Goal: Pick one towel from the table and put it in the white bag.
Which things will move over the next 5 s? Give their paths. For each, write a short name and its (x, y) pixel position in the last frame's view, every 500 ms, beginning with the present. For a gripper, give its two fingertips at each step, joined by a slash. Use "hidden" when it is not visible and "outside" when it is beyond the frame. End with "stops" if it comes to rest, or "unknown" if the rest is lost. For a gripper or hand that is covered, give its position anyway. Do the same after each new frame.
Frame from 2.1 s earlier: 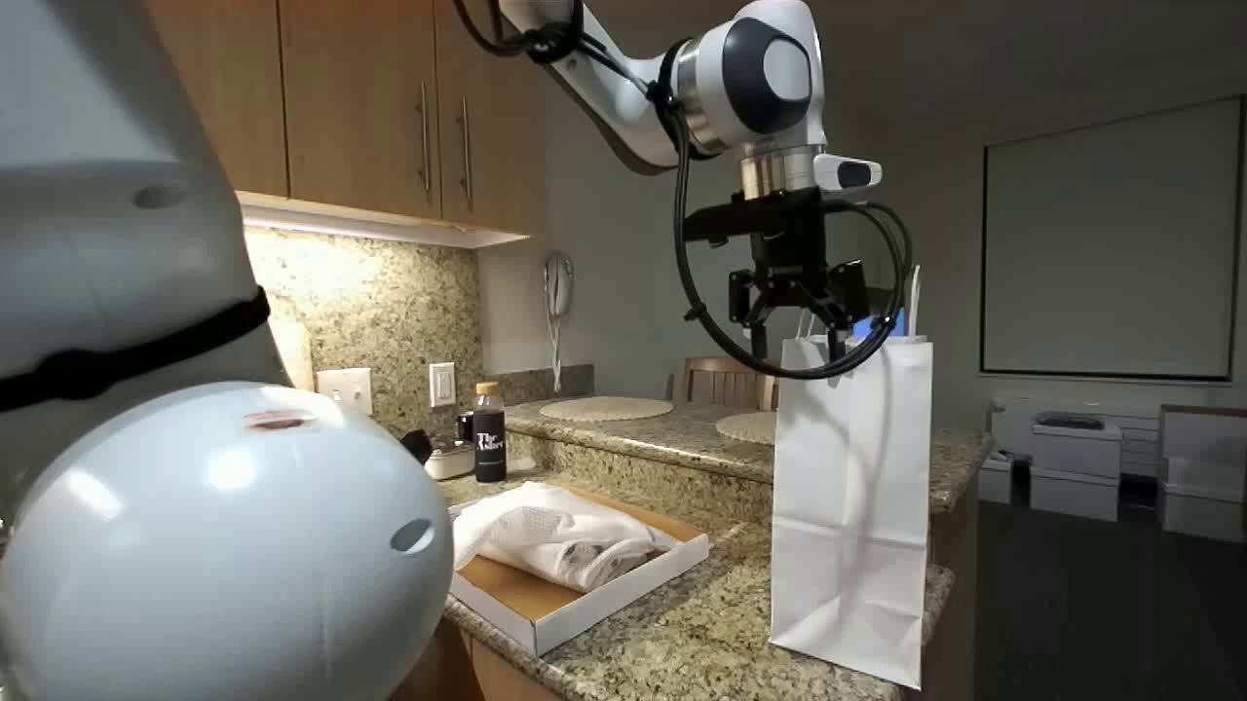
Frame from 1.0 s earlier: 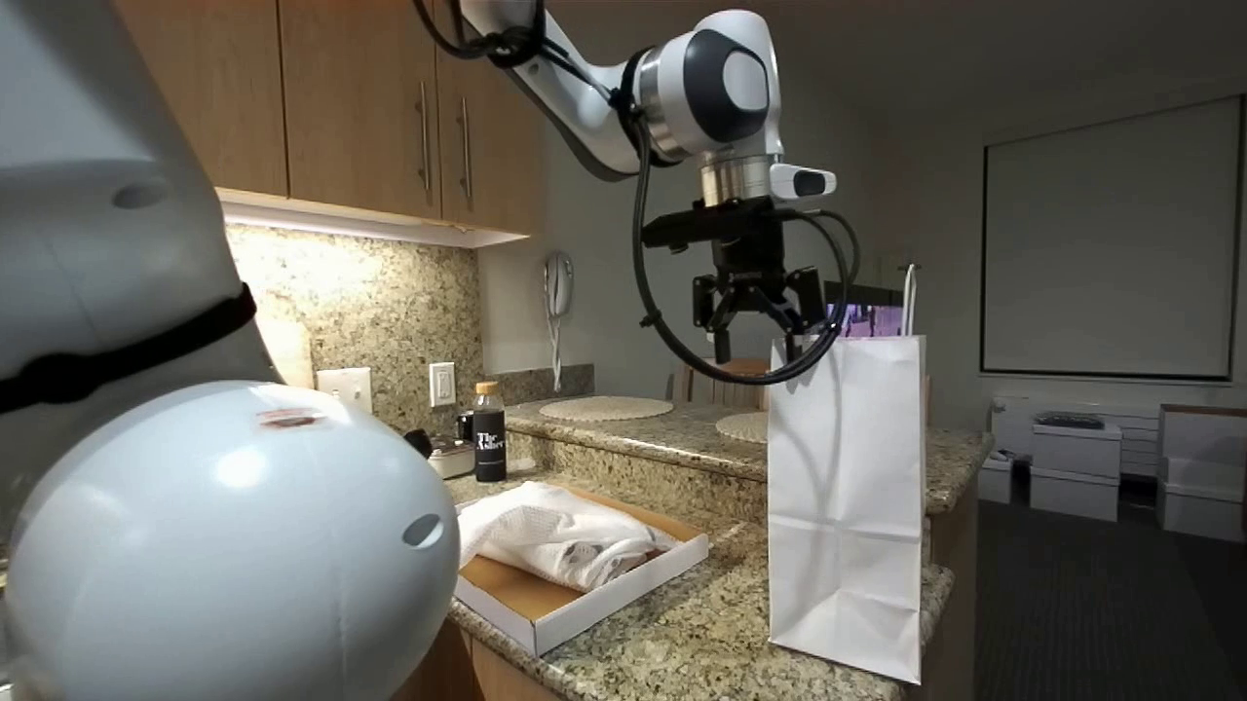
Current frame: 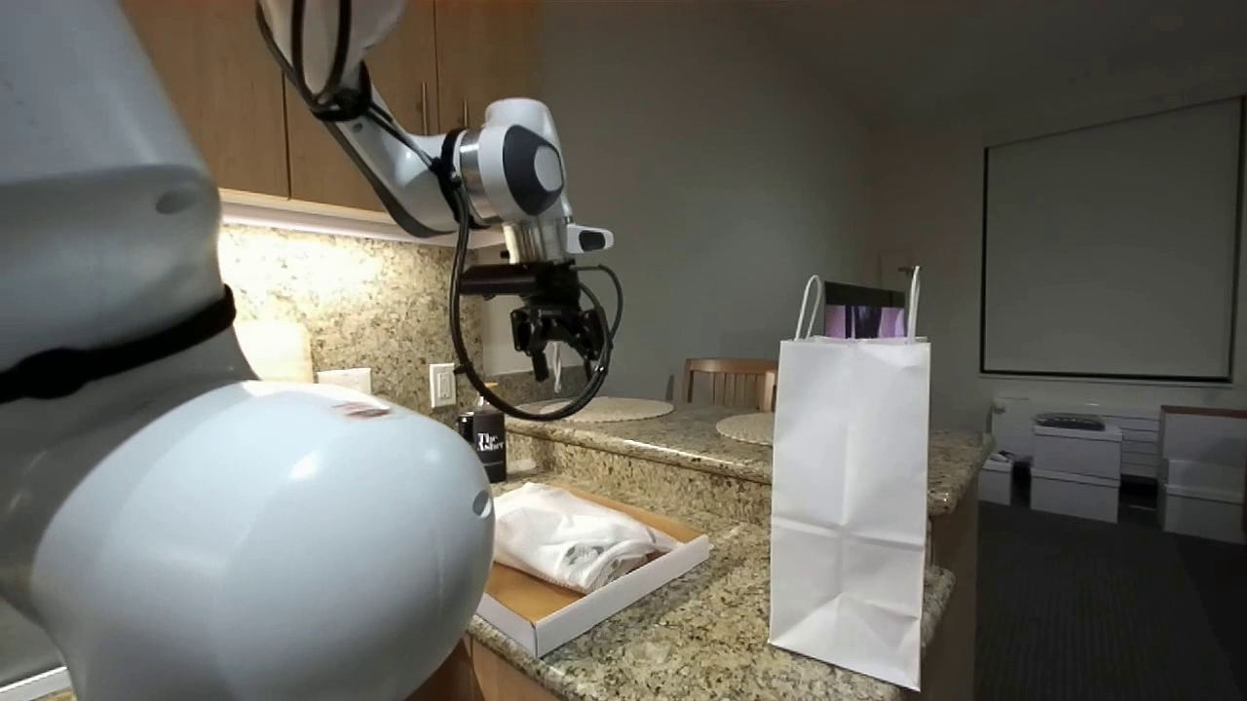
gripper: (595, 381)/(548, 377) (534, 463)/(490, 450) (544, 510)/(497, 502) (536, 531)/(502, 526) (530, 533)/(519, 531) (518, 493)/(513, 492) (520, 417)/(513, 416) (539, 481)/(513, 476) (550, 494)/(514, 484) (554, 518)/(531, 513) (531, 506)/(526, 505)

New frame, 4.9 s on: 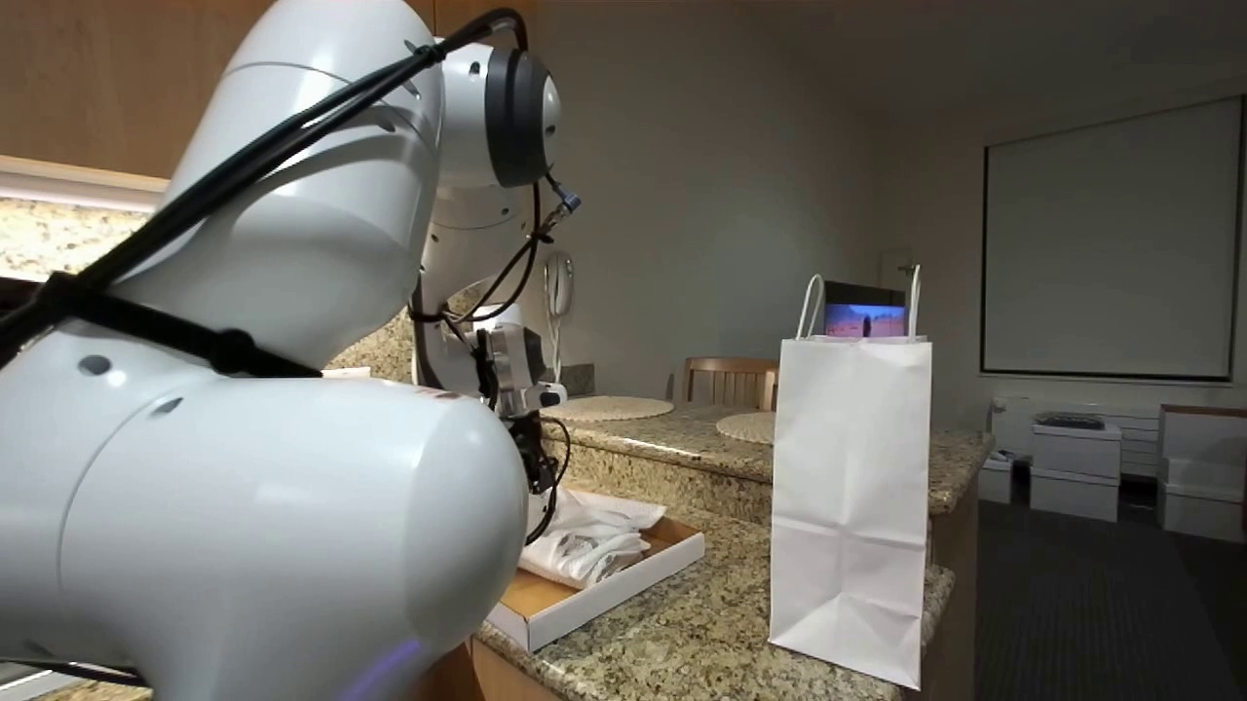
white waffle-weave towel: (551, 518) (550, 514) (549, 512) (549, 512) (549, 512) (548, 515) (543, 517) (540, 515) (513, 460) (512, 375) (558, 245)
gripper: (539, 510)/(529, 508) (523, 464)/(518, 463) (519, 371)/(516, 371) (539, 457)/(522, 454) (538, 480)/(505, 472) (546, 510)/(516, 506) (541, 508)/(528, 506) (538, 503)/(535, 502) (530, 425)/(526, 424) (531, 333)/(527, 333) (571, 201)/(567, 201)

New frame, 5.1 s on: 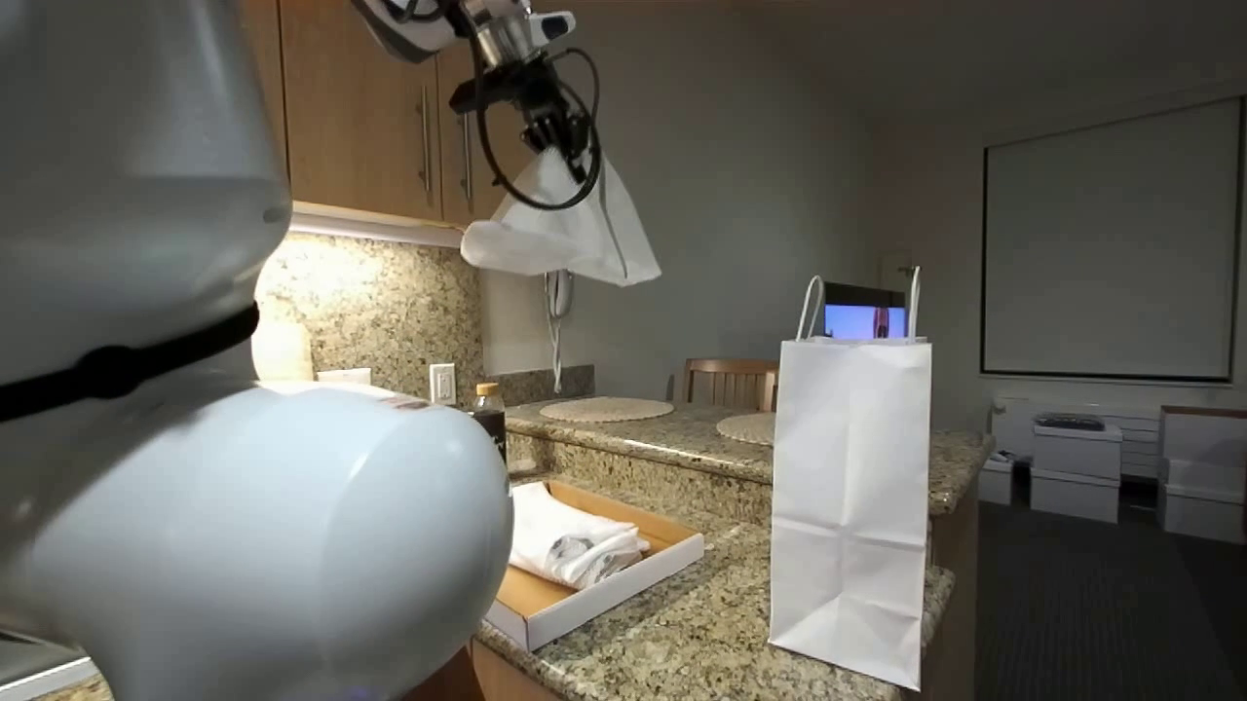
white waffle-weave towel: (565, 226) (689, 111) (741, 151) (788, 202) (801, 206) (830, 231) (853, 278) (842, 306) (844, 369) stops
gripper: (582, 181)/(578, 181) (708, 54)/(702, 56) (830, 72)/(824, 74) (818, 165)/(812, 165) (819, 164)/(813, 164) (837, 188)/(831, 187) (860, 220)/(853, 220) (867, 240)/(861, 242) (852, 339)/(847, 340) (865, 340)/(860, 341) (869, 331)/(864, 334)

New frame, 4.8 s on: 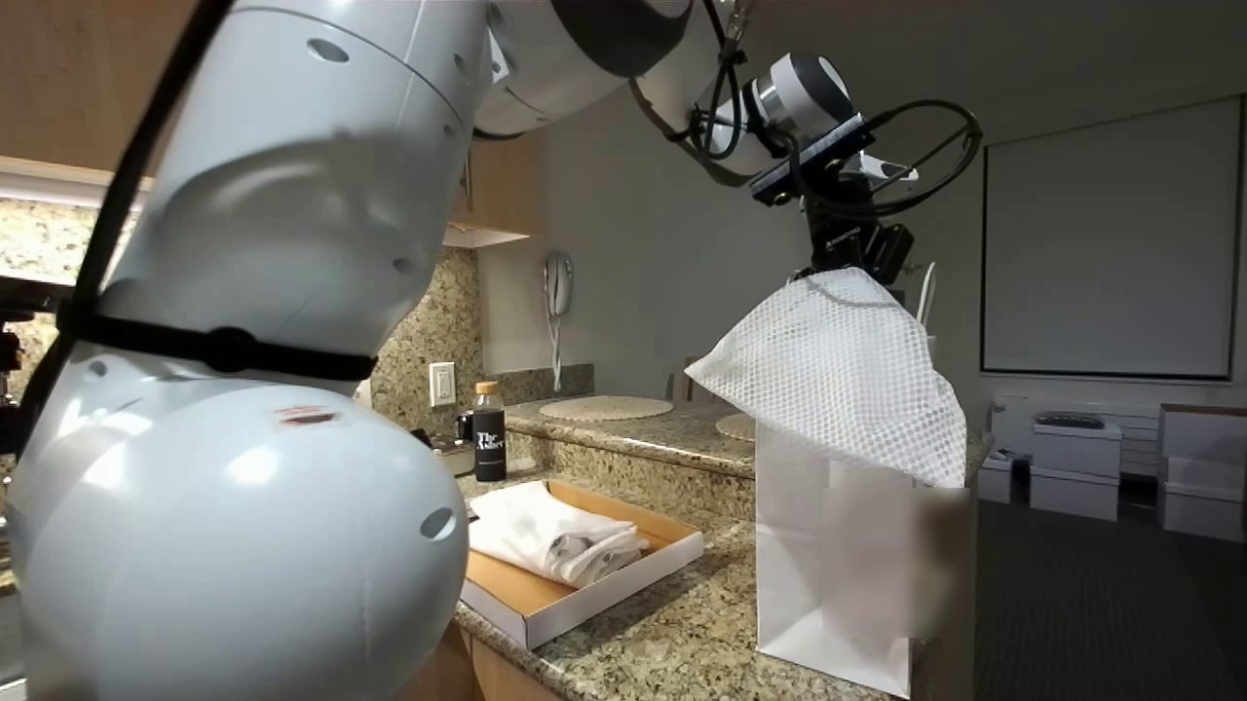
white waffle-weave towel: (836, 370) (841, 380) (851, 388) (859, 390) stops
gripper: (871, 323)/(864, 325) (875, 359)/(870, 362) (880, 393)/(876, 395) (888, 391)/(867, 401) (886, 309)/(838, 333) (876, 253)/(820, 269) (870, 203)/(821, 210) (811, 229)/(787, 219) (782, 328)/(781, 292) (797, 420)/(799, 358) (844, 351)/(828, 294)

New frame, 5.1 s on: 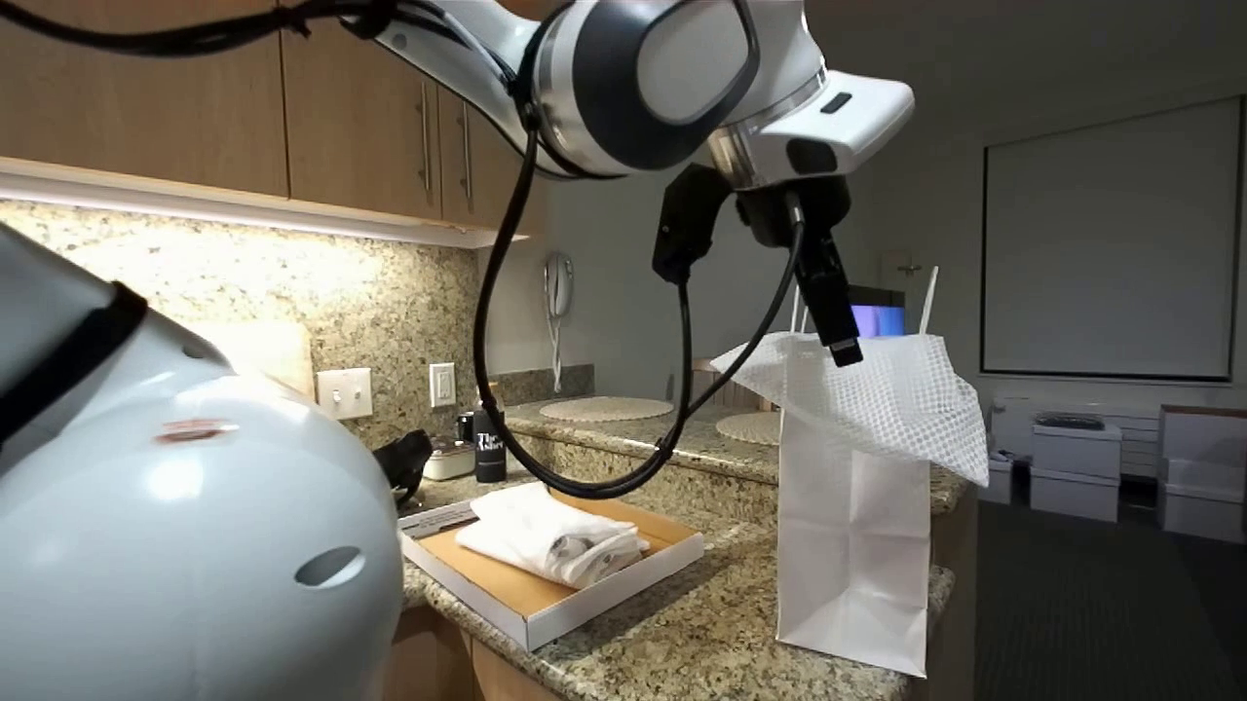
gripper: (848, 359)/(831, 302) (867, 442)/(855, 379) (870, 477)/(857, 409) (860, 473)/(849, 418) (851, 467)/(846, 445) (829, 440)/(826, 431) (828, 352)/(823, 343) (759, 273)/(753, 267) (787, 370)/(771, 343) (843, 493)/(821, 423) (921, 447)/(892, 358)

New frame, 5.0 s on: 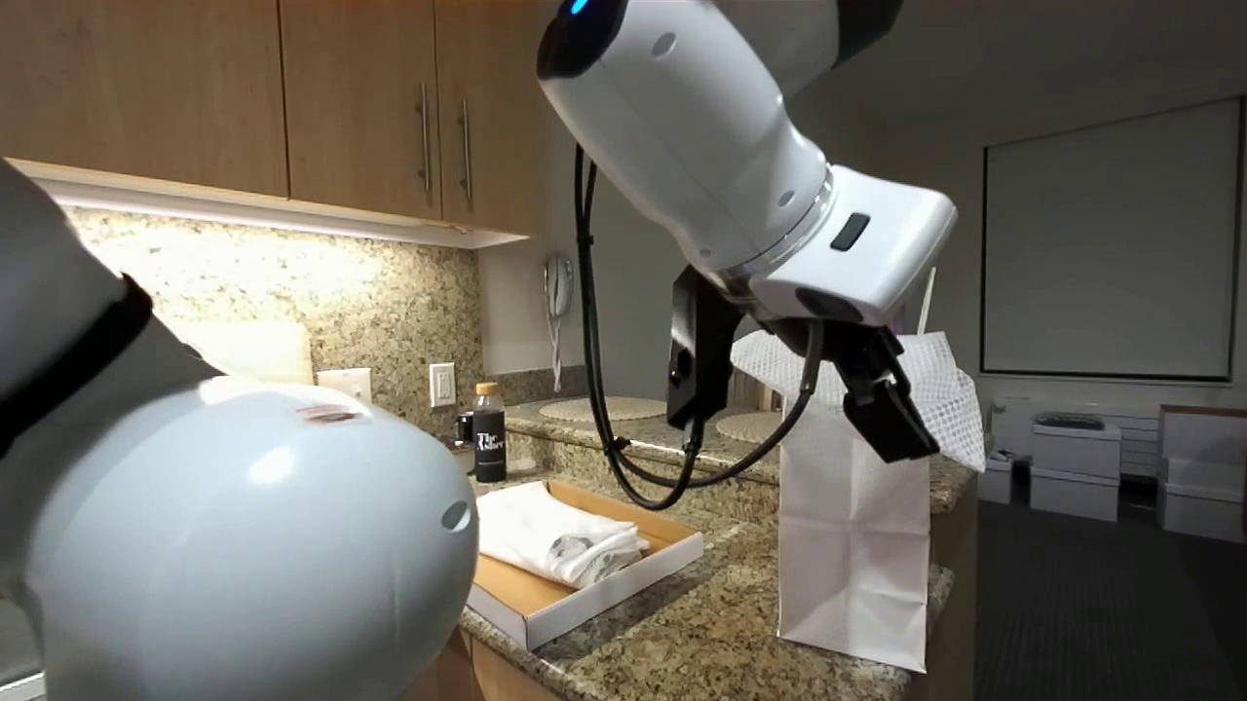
white waffle-weave towel: (865, 386) (869, 388) (871, 388) (864, 370) (851, 365) (828, 346) (801, 331) (773, 316) (800, 340) (823, 380) hidden
gripper: (921, 447)/(892, 358) (893, 455)/(869, 370) (876, 460)/(854, 378) (904, 406)/(876, 328) (871, 386)/(851, 338) (850, 340)/(844, 328) (792, 283)/(789, 278) (762, 270)/(758, 267) (815, 322)/(812, 320) (857, 413)/(841, 404) (879, 420)/(830, 399)

